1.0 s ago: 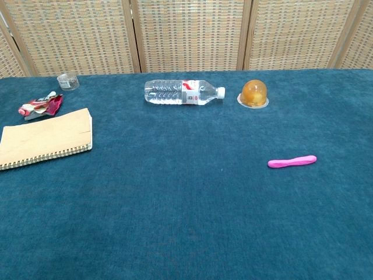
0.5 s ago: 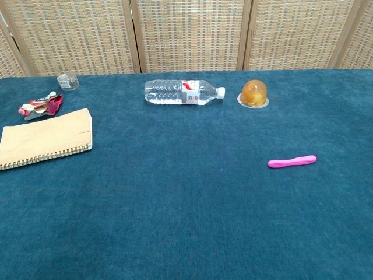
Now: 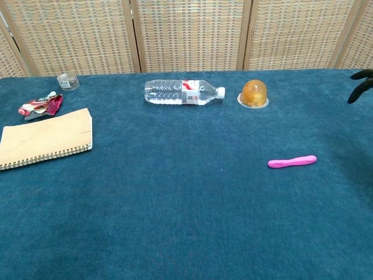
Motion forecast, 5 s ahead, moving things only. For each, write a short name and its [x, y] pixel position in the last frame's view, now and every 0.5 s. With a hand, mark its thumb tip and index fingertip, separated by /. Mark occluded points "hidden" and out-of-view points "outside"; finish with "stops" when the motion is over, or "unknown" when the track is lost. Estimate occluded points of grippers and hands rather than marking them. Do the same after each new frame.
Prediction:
pink modelling clay stick: [292, 162] [292, 162] [292, 162] [292, 162] [292, 162] [292, 162] [292, 163] [290, 157] [266, 141] [228, 111] [194, 101]
left robot hand: outside outside outside outside outside outside outside outside outside [17, 93]/[51, 12] [91, 89]/[128, 37]
right robot hand: [372, 128]/[349, 102] [338, 153]/[322, 135] [319, 159]/[307, 147] [309, 163]/[301, 154] [306, 165]/[300, 156] [303, 166]/[297, 158] [301, 165]/[296, 159] [299, 159]/[294, 153] [276, 145]/[272, 139] [240, 117]/[238, 110] [203, 107]/[202, 100]

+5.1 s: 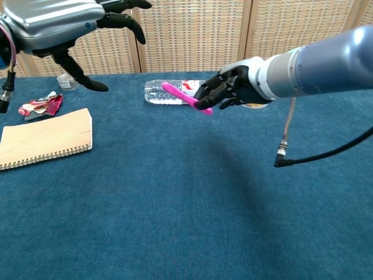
pink modelling clay stick: [187, 99] [177, 100] [176, 104] [176, 105] [178, 104] [181, 104] [183, 107] [184, 104] [186, 102] [190, 102] [197, 103]
left robot hand: [106, 89]/[143, 42] [132, 100]/[160, 65] [158, 110]/[176, 85] [175, 112]/[187, 97] [180, 114]/[189, 102] [179, 111]/[187, 100] [181, 112]/[188, 103] [183, 108]/[188, 102] [185, 105]/[189, 100] [184, 101]/[187, 96] [181, 91]/[184, 86]
right robot hand: [196, 105]/[195, 99] [185, 107]/[185, 101] [184, 110]/[184, 104] [186, 112]/[185, 105] [188, 110]/[189, 104] [191, 110]/[191, 103] [193, 110]/[193, 104] [194, 109]/[194, 103] [195, 108]/[195, 102] [198, 109]/[198, 103] [205, 111]/[203, 107]

